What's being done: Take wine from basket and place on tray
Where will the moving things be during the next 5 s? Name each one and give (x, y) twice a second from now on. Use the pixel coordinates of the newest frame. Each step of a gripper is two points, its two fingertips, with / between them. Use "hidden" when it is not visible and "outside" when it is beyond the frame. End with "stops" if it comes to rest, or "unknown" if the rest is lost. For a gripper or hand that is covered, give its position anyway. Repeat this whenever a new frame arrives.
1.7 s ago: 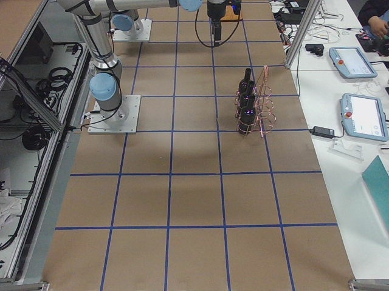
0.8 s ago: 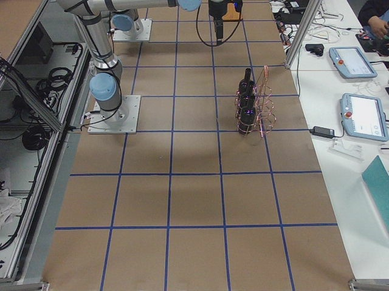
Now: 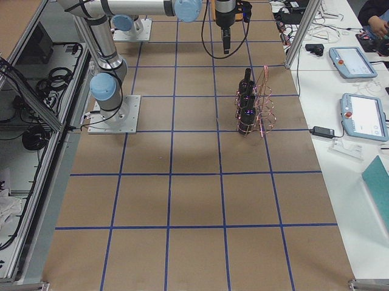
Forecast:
dark wine bottle: (247, 104) (247, 104) (247, 104) (247, 104) (247, 104) (247, 104) (243, 95) (236, 83) (230, 71) (224, 61) (217, 51)
robot's right gripper: (225, 39)/(226, 53) (235, 57)/(239, 70) (246, 75)/(251, 86) (249, 82)/(253, 93) (249, 86)/(251, 94) (249, 87)/(251, 92) (249, 85)/(250, 89) (247, 71)/(248, 76) (229, 49)/(231, 54) (221, 36)/(222, 40) (218, 27)/(218, 31)

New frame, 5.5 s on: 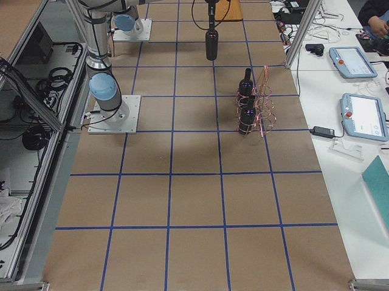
dark wine bottle: (211, 42) (207, 42) (204, 42) (202, 42) stops
robot's left gripper: outside outside outside outside outside outside outside outside/(198, 7) (201, 13)/(202, 22) (205, 19)/(206, 28) (204, 22)/(206, 29)
robot's right gripper: (212, 24)/(212, 28) (206, 24)/(206, 27) (203, 25)/(202, 28) (201, 25)/(201, 28) (201, 24)/(201, 28) (205, 15)/(205, 25) (222, 18)/(222, 29) (231, 34)/(231, 45) (224, 36)/(225, 47) (221, 33)/(222, 45) (220, 34)/(221, 47)

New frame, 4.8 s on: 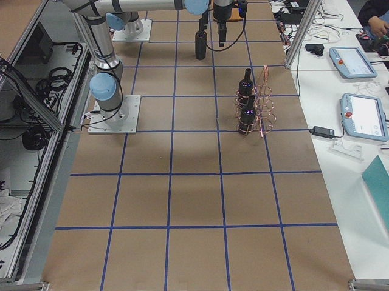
dark wine bottle: (201, 42) (201, 42) (201, 42) (201, 42) (203, 35) (211, 12) hidden hidden hidden hidden hidden
robot's left gripper: (205, 20)/(207, 28) (203, 24)/(205, 30) (203, 24)/(204, 30) (202, 26)/(203, 29) (204, 18)/(205, 21) outside outside outside outside stops

